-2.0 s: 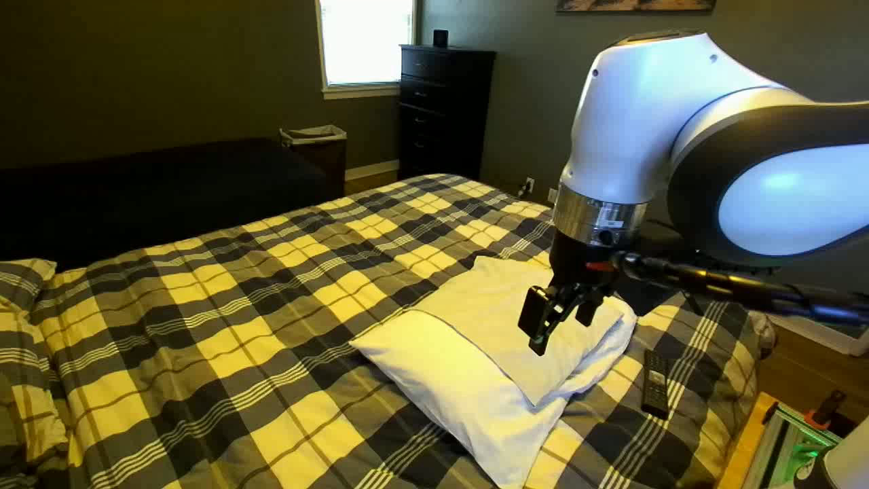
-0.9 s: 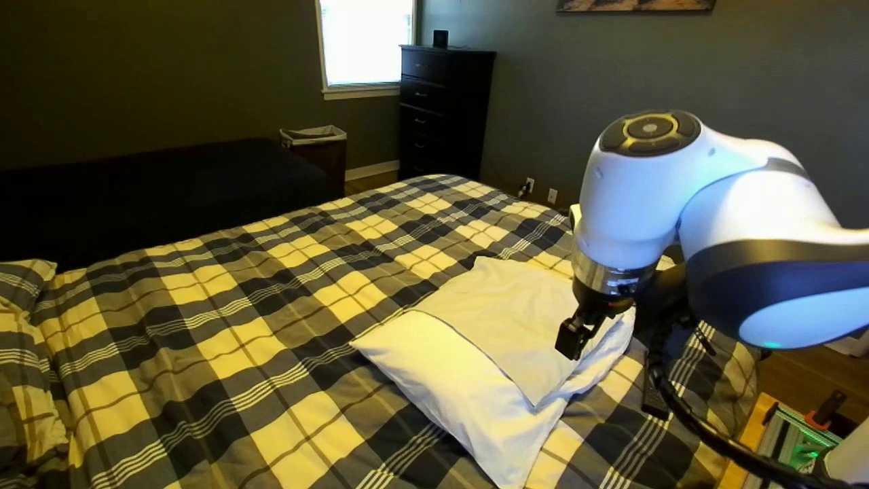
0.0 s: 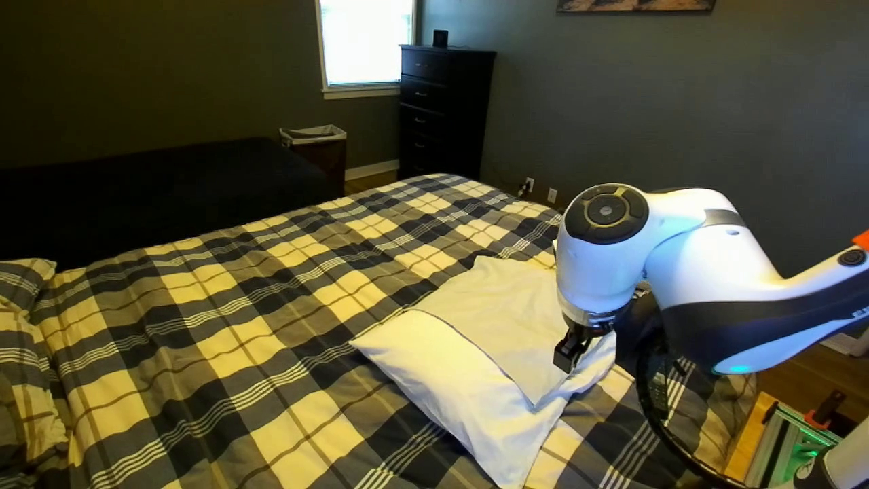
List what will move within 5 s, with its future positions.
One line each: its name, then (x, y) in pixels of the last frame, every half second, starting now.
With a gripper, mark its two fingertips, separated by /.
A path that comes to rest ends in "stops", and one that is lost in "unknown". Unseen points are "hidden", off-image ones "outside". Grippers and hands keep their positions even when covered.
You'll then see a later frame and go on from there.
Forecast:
gripper: (597, 320)/(571, 360) (585, 334)/(565, 375) (570, 349)/(551, 390) (556, 366)/(537, 406) (548, 375)/(528, 412) (545, 386)/(534, 403) (541, 390)/(540, 392) (553, 365)/(551, 367) (567, 329)/(566, 330) (569, 326)/(567, 327) (557, 331)/(555, 333)

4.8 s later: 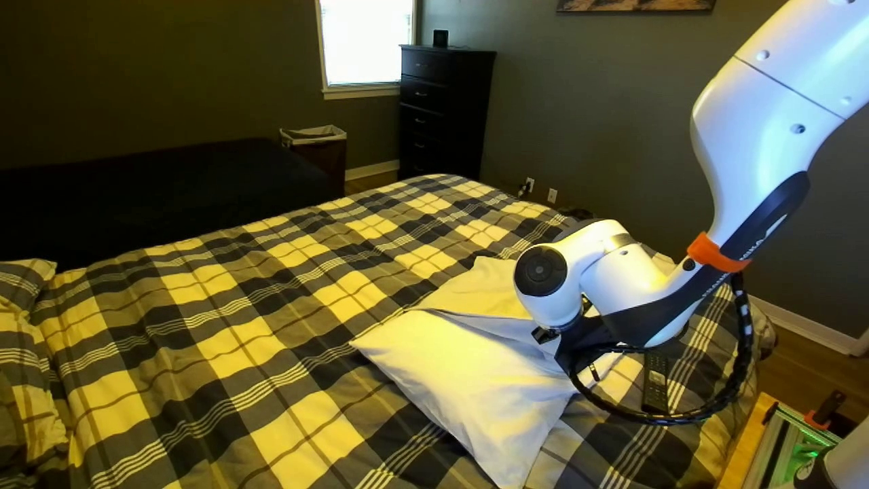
light blue pillowcase: (531, 315) (530, 316) (534, 312) (538, 311) (543, 310) (549, 310) stops
gripper: (565, 327)/(563, 328) (555, 332)/(554, 333) (592, 302)/(590, 303) (623, 277)/(621, 278) (628, 274)/(625, 275) (650, 265)/(648, 266) (634, 257)/(631, 257) (638, 245)/(635, 245) (639, 243)/(637, 243) (631, 235)/(630, 234) (611, 235)/(609, 235)

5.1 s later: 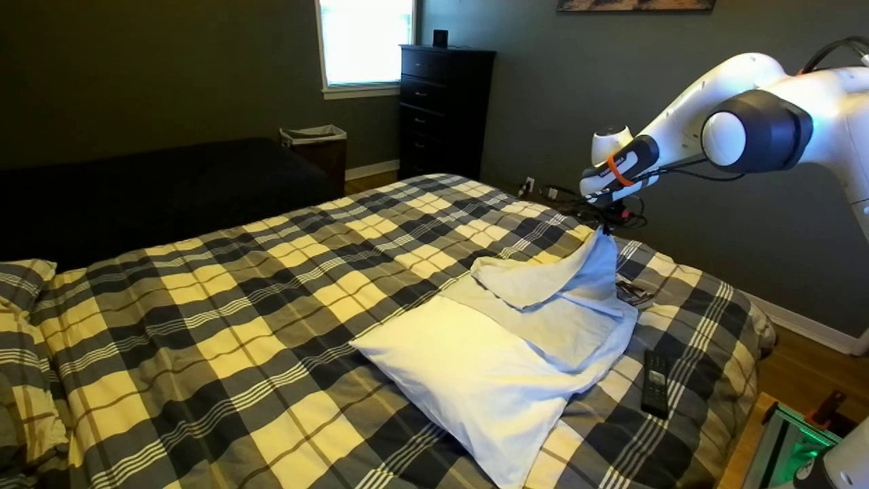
gripper: (610, 233)/(608, 233) (615, 228)/(605, 226) (618, 230)/(590, 230) (614, 248)/(583, 253) (605, 258)/(575, 266) (600, 258)/(571, 267) (572, 270)/(547, 282) (557, 275)/(536, 290) (548, 281)/(529, 300) (543, 290)/(531, 304) (539, 293)/(532, 301)

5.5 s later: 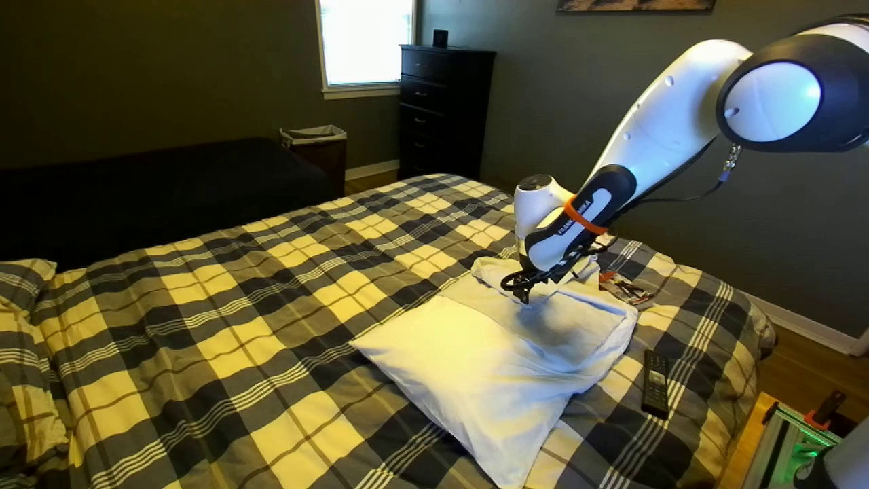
gripper: (544, 283)/(526, 302) (541, 288)/(525, 306) (538, 296)/(532, 303) (540, 277)/(539, 278) (546, 255)/(545, 255) (546, 239)/(545, 239) (544, 225)/(543, 225) (535, 213)/(534, 213) (549, 203)/(548, 203) (555, 199)/(554, 199) (547, 207)/(532, 205)

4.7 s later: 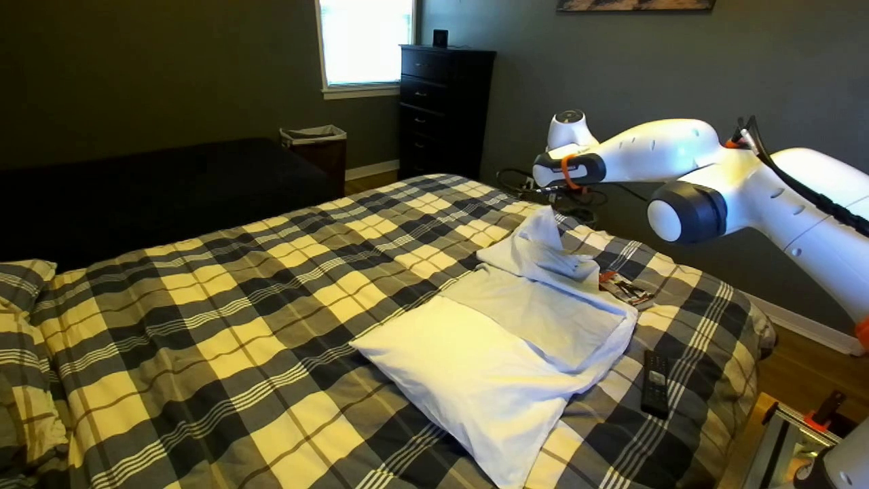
gripper: (557, 201)/(549, 200) (542, 214)/(519, 213) (552, 238)/(524, 240) (561, 250)/(534, 256) (555, 256)/(530, 265) (528, 270)/(508, 287) (517, 278)/(500, 299) (514, 286)/(499, 310) (511, 294)/(497, 318) (510, 297)/(497, 322) (508, 302)/(498, 321)

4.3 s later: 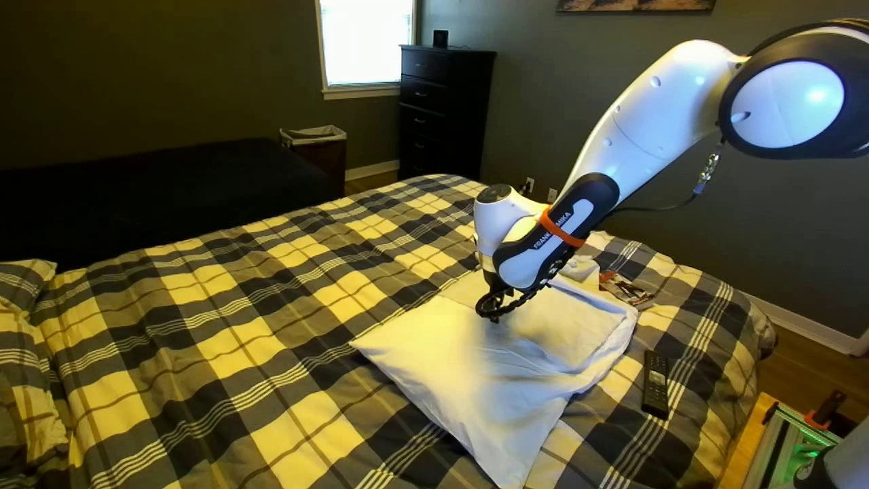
gripper: (509, 296)/(496, 320) (510, 298)/(497, 322) (504, 309)/(499, 320) (493, 321)/(493, 321) (486, 320)/(486, 320) (481, 320)/(481, 321) (477, 323)/(477, 323) (466, 339)/(466, 340) (458, 339)/(457, 339) (450, 351)/(450, 351) (446, 355)/(446, 356)

